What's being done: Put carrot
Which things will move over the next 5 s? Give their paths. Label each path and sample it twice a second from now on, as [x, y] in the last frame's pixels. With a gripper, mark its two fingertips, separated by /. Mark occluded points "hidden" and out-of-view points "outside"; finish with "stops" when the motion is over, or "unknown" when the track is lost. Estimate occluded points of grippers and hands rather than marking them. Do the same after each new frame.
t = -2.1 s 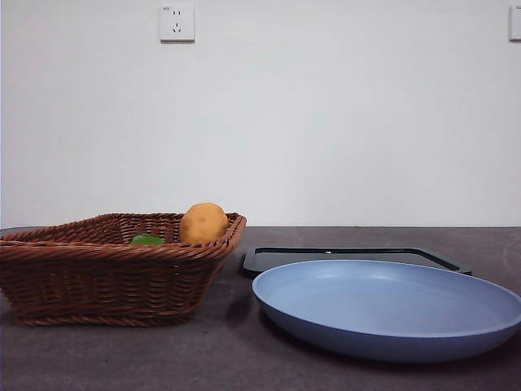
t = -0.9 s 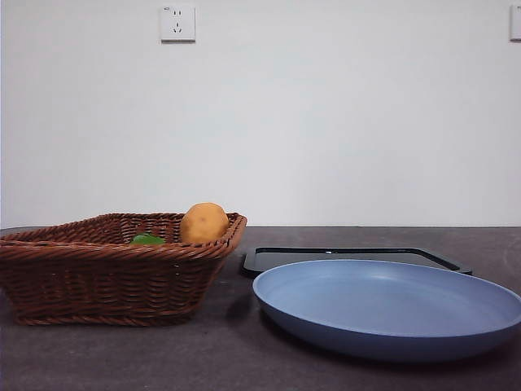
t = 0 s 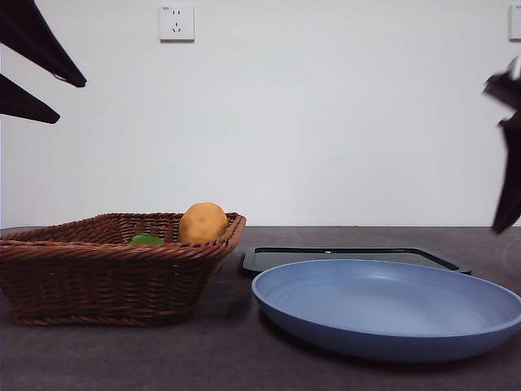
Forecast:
blue plate: [388, 309] [385, 308] [395, 246] [407, 174] [411, 178] [408, 179] [393, 188] [368, 205] [361, 199] [354, 212] [351, 251]
carrot with green leaves: [130, 261] [130, 261] [130, 261] [130, 261] [126, 262] [134, 211] [205, 159] [324, 193] [343, 183] [335, 200] [335, 241]
left gripper: [85, 84]/[59, 119] [87, 80]/[59, 118] [109, 108]/[68, 149] [138, 195]/[82, 221] [142, 257]/[90, 270] [150, 215]/[115, 222] [223, 155]/[183, 165] [352, 196]/[300, 201] [364, 88]/[305, 128] [281, 0]/[226, 12] outside
right gripper: [496, 232]/[519, 240] [473, 307]/[491, 318] [495, 239]/[508, 251] [510, 168]/[519, 180] [514, 170]/[519, 182] [509, 171]/[519, 183] [492, 180]/[505, 190] [466, 197]/[480, 205] [458, 194]/[471, 201] [427, 205]/[439, 211] [412, 240]/[429, 247]

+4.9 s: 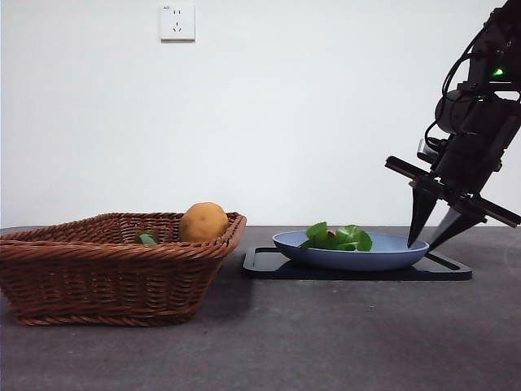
left gripper: outside [181, 2]/[133, 4] [58, 81]/[54, 80] [32, 40]/[28, 45] [16, 24]/[12, 30] outside outside outside outside outside outside
right gripper: [409, 247]/[424, 253] [435, 191]/[461, 203] [465, 63]/[471, 64] [476, 79]/[479, 86] [476, 80]/[479, 86] [476, 80]/[479, 86] [476, 80]/[479, 86] [476, 80]/[479, 86] outside outside outside

